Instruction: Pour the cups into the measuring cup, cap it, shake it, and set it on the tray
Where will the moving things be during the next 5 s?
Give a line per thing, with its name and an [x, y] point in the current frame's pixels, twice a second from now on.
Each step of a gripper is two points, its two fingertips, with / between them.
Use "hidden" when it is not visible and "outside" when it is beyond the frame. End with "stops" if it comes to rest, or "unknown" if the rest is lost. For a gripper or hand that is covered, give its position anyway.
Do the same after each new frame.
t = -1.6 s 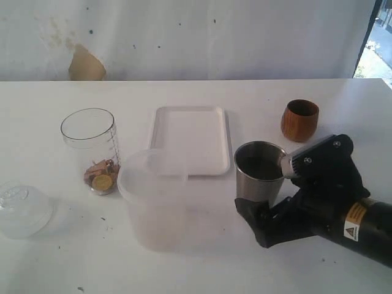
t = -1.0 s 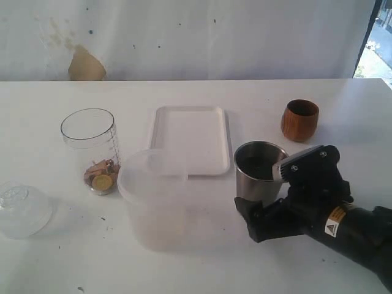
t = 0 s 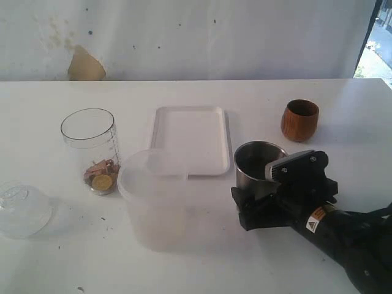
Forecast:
stainless steel cup: [258, 178] [257, 177] [257, 176] [257, 176] [257, 176] [257, 176] [257, 175] [260, 173] [260, 173] [263, 164] [256, 141]
robot's right gripper: [235, 193]/[283, 174] [233, 188]/[281, 168] [230, 187]/[278, 168] [230, 184]/[278, 165] [230, 184]/[278, 165] [230, 183]/[278, 164] [232, 182]/[275, 165] [236, 180]/[271, 166] [236, 180]/[271, 166] [240, 173]/[276, 160] [233, 157]/[270, 143]

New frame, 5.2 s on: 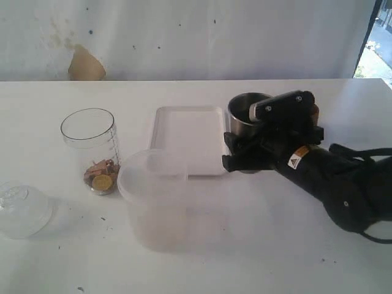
stainless steel cup: [252, 131] [218, 77] [191, 66] [166, 71] [141, 75] [131, 74] [127, 71] [122, 69] [124, 71] [128, 70] [128, 69]
robot's right gripper: [227, 137]/[263, 124] [199, 68]/[236, 57] [156, 63]/[191, 52] [125, 65]/[160, 53] [117, 79]/[151, 63] [111, 83]/[143, 64] [109, 86]/[137, 60] [109, 85]/[134, 54] [110, 85]/[135, 55] [113, 83]/[140, 55] [114, 86]/[138, 54]

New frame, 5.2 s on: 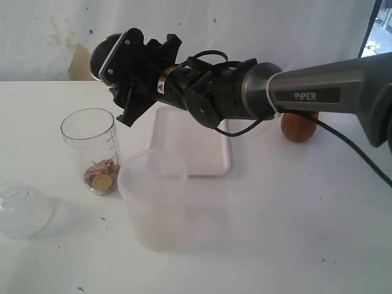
stainless steel cup: [126, 69] [126, 70] [125, 70] [124, 72] [119, 75] stops
robot's right gripper: [113, 89]/[134, 54] [113, 90]/[132, 55] [114, 91]/[131, 54] [115, 92]/[127, 54] [113, 95]/[121, 55] [114, 95]/[120, 54] [115, 95]/[119, 54] [116, 95]/[118, 54] [116, 95]/[117, 54] [118, 95]/[116, 54] [117, 94]/[114, 52]

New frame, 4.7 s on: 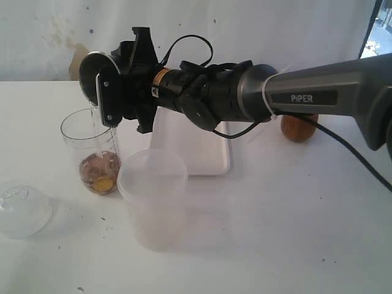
stainless steel cup: [120, 79] [119, 78] [119, 69] [173, 35] [231, 58] [250, 91] [252, 99] [254, 107] [254, 111] stops
robot's right gripper: [118, 95]/[115, 54] [118, 93]/[114, 52] [106, 88]/[128, 53] [150, 41]/[184, 25] [207, 62]/[241, 51] [229, 93]/[260, 85] [232, 113]/[262, 103] [235, 109]/[265, 102] [235, 115]/[265, 108] [235, 115]/[265, 108] [233, 120]/[263, 111]

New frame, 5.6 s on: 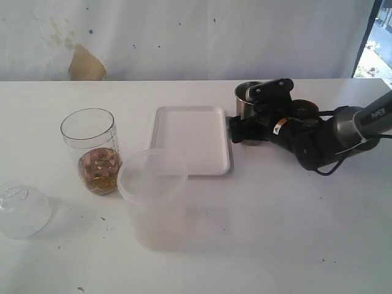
robot's right gripper: [230, 121]/[270, 109] [232, 110]/[274, 98] [233, 88]/[278, 75] [247, 21]/[303, 7] outside outside outside outside outside outside outside

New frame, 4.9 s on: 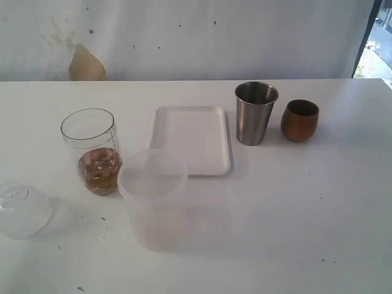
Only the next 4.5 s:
robot's left gripper: outside outside outside outside outside outside outside outside outside/[21, 182] outside/[30, 190]

